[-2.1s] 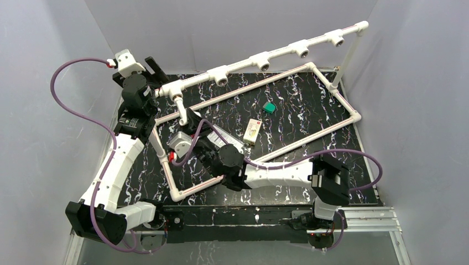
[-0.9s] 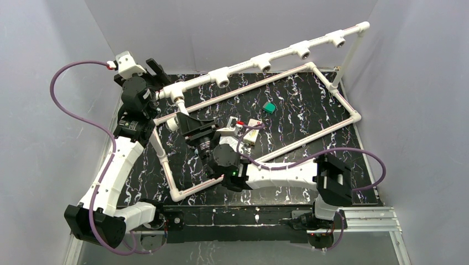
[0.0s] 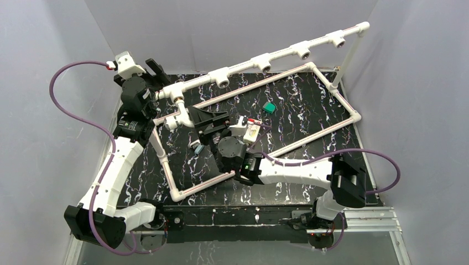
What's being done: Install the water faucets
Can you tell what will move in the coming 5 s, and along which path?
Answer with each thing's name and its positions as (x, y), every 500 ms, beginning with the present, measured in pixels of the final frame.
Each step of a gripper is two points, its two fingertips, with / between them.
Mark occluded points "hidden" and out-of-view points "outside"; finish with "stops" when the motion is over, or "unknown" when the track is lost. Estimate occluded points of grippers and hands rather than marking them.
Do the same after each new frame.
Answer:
white plastic faucet: (180, 116) (180, 116) (180, 116) (180, 116) (180, 115) (180, 115) (179, 114) (178, 114) (181, 111) (187, 112) (189, 114)
right gripper: (188, 107)/(192, 124) (203, 120)/(210, 139) (222, 122)/(217, 153) (215, 118)/(210, 139) (199, 113)/(196, 134) (183, 108)/(182, 129) (176, 111)/(180, 123) (176, 110)/(183, 120) (185, 112)/(181, 116) (188, 118)/(183, 111) (190, 124)/(186, 110)

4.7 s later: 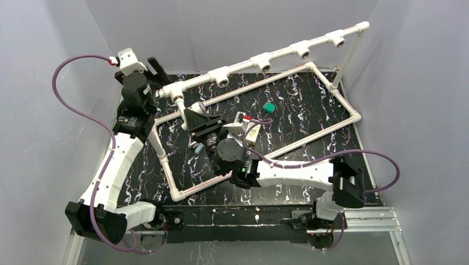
right gripper: (188, 120)/(185, 109) (191, 126)/(187, 111) (201, 137)/(196, 121) (213, 125)/(198, 137) (203, 117)/(195, 136) (188, 110)/(193, 132) (188, 107)/(189, 127) (187, 107)/(186, 121) (181, 118)/(189, 111) (178, 112)/(185, 118) (180, 109)/(186, 120)

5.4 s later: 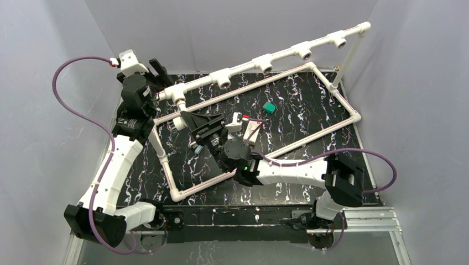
right gripper: (181, 111)/(187, 122) (198, 116)/(207, 137) (222, 110)/(207, 136) (201, 107)/(198, 133) (183, 109)/(184, 128) (179, 112)/(183, 122) (180, 110)/(181, 121) (187, 112)/(180, 117) (186, 118)/(182, 112) (187, 120)/(183, 111) (189, 125)/(184, 113)

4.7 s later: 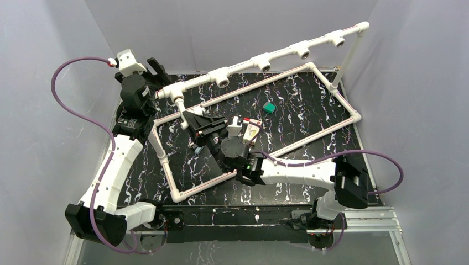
right gripper: (187, 121)/(183, 111) (191, 128)/(185, 114) (201, 124)/(193, 126) (212, 120)/(201, 138) (209, 116)/(204, 141) (191, 114)/(192, 135) (181, 111)/(184, 128) (185, 109)/(185, 123) (185, 108)/(184, 121) (183, 110)/(185, 121) (181, 111)/(186, 121)

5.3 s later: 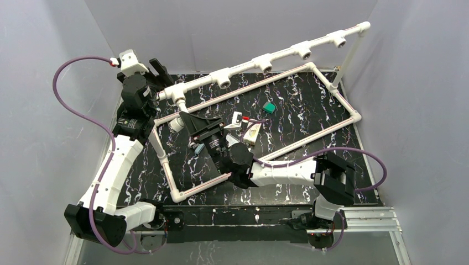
right gripper: (180, 112)/(186, 121) (191, 107)/(190, 121) (205, 101)/(195, 121) (205, 102)/(199, 128) (185, 113)/(189, 137) (176, 115)/(180, 134) (177, 110)/(180, 125) (181, 110)/(181, 119) (187, 116)/(180, 114) (187, 119)/(181, 111) (187, 122)/(183, 112)

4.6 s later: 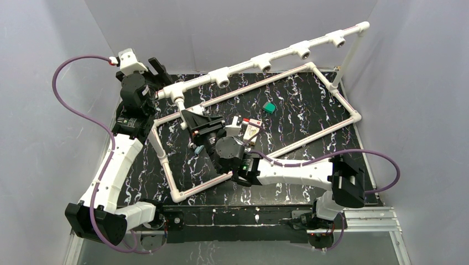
right gripper: (186, 120)/(182, 111) (188, 122)/(183, 112) (196, 135)/(185, 130) (206, 128)/(190, 141) (204, 116)/(197, 139) (190, 111)/(192, 133) (182, 107)/(185, 126) (186, 105)/(185, 123) (185, 110)/(186, 119) (181, 117)/(191, 113) (180, 115)/(190, 118)

